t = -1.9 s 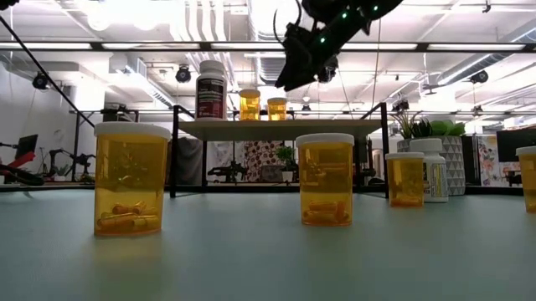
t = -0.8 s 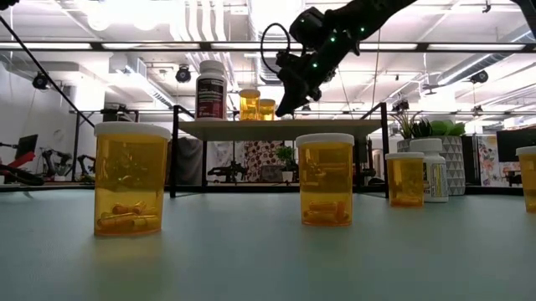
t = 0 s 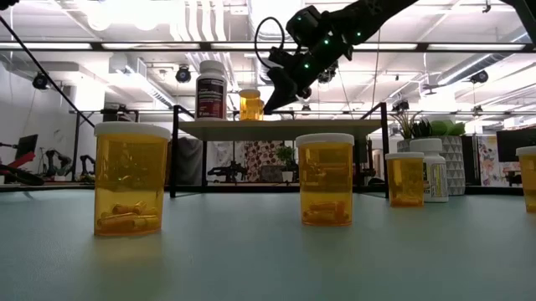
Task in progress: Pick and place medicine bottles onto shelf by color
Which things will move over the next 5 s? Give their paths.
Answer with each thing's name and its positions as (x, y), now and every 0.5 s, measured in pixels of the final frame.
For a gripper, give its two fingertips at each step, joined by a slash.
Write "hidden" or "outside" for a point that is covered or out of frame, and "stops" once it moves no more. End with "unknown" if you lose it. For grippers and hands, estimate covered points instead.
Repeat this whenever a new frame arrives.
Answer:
robot's left gripper: outside outside outside outside outside outside outside (137, 76)/(137, 75) (18, 102)/(18, 102) outside outside
robot's right gripper: (265, 109)/(265, 109) (263, 107)/(264, 107) (262, 106)/(262, 106) (269, 90)/(270, 91) (282, 64)/(282, 65) (309, 63)/(308, 64) (333, 68)/(332, 68) (346, 65)/(345, 65) (352, 74)/(351, 74) (353, 76)/(352, 76) (354, 80)/(353, 80)

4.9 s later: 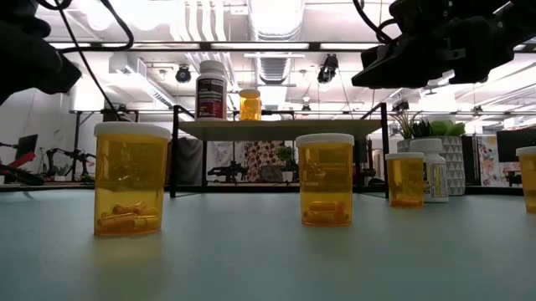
small amber pill bottle: hidden hidden hidden hidden (241, 18) (233, 69) (230, 84) (228, 100) (227, 104) (226, 108) (225, 112)
robot's left gripper: outside outside outside outside outside (223, 66)/(228, 65) (222, 92)/(224, 92) (221, 94)/(222, 95) (219, 93)/(216, 95) (218, 97)/(216, 97) (218, 102)/(217, 101)

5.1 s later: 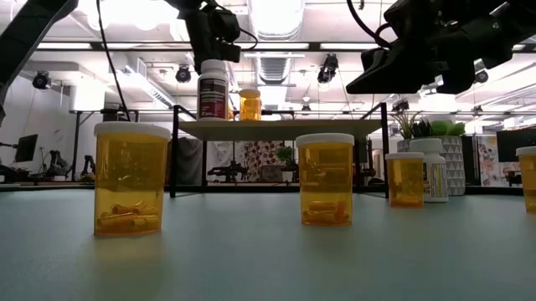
robot's left gripper: (219, 102)/(217, 101) (220, 100)/(218, 99) (216, 80)/(214, 79) (205, 64)/(205, 64) (197, 77)/(197, 78) (197, 104)/(197, 104) (207, 111)/(207, 111) (215, 106)/(215, 106) (208, 96)/(208, 96) (211, 38)/(211, 38) (232, 65)/(232, 65)
robot's right gripper: (348, 88)/(347, 88) (348, 88)/(347, 88) (339, 78)/(338, 78) (322, 34)/(322, 34) (289, 43)/(289, 43) (269, 64)/(269, 64) (266, 70)/(266, 70) (263, 76)/(263, 76) (268, 78)/(268, 78) (270, 78)/(270, 78) (272, 80)/(272, 80)

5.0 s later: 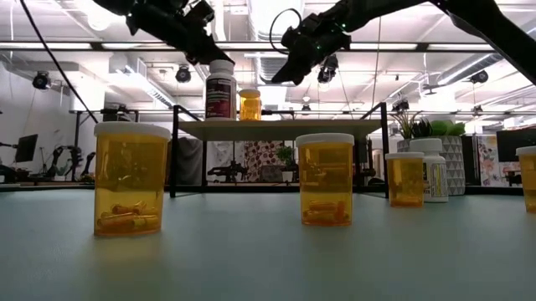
white bottle with dark red label: (221, 91) (204, 89) stops
robot's left gripper: (232, 65)/(232, 65) (218, 56)/(218, 56) (211, 34)/(211, 34) (199, 28)/(199, 28) (196, 23)/(196, 23) (198, 29)/(198, 29) (196, 54)/(196, 54) (204, 86)/(204, 86) (207, 102)/(207, 102) (219, 105)/(219, 105) (209, 97)/(209, 97)
robot's right gripper: (272, 80)/(272, 80) (273, 80)/(273, 81) (249, 71)/(249, 72) (244, 80)/(244, 80) (233, 83)/(234, 83) (228, 86)/(228, 87) (251, 55)/(251, 55) (279, 48)/(279, 48) (291, 56)/(291, 56) (290, 56)/(290, 56) (291, 62)/(291, 62)

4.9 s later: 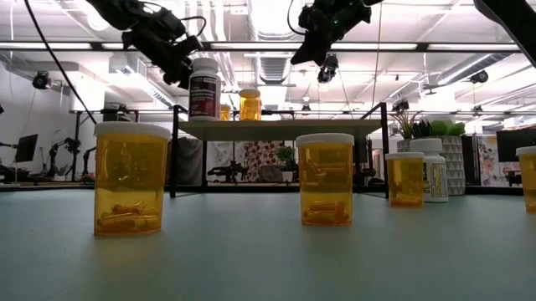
white bottle with dark red label: (204, 89) (204, 89) (205, 89) (208, 89) (211, 89) (212, 89) stops
robot's left gripper: (210, 95)/(210, 95) (212, 105)/(212, 105) (217, 102)/(217, 102) (211, 105)/(211, 105) (224, 108)/(224, 108) (213, 86)/(213, 86) (216, 91)/(216, 91) (230, 106)/(230, 106) (220, 86)/(220, 86) (208, 65)/(208, 65) (201, 58)/(201, 58)
robot's right gripper: (291, 61)/(291, 62) (291, 62)/(291, 63) (291, 63)/(291, 64) (292, 65)/(292, 65) (292, 65)/(292, 66) (275, 74)/(275, 75) (264, 64)/(264, 65) (267, 65)/(267, 66) (254, 77)/(254, 77) (238, 99)/(238, 99) (241, 106)/(241, 106)

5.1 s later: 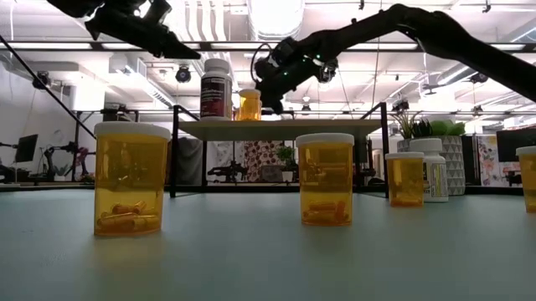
robot's left gripper: (200, 57)/(200, 57) (200, 57)/(200, 57) (200, 57)/(200, 57) (200, 58)/(200, 58) (200, 59)/(200, 59) (200, 59)/(200, 59) (200, 40)/(200, 40) (211, 7)/(211, 7) (223, 10)/(223, 10) (225, 54)/(225, 54) (221, 57)/(221, 57)
robot's right gripper: (243, 105)/(243, 105) (250, 106)/(250, 106) (243, 98)/(243, 98) (246, 106)/(247, 106) (251, 109)/(251, 110) (253, 109)/(253, 110) (253, 90)/(253, 91) (261, 62)/(261, 63) (281, 18)/(280, 19) (280, 12)/(280, 13) (280, 12)/(280, 13)

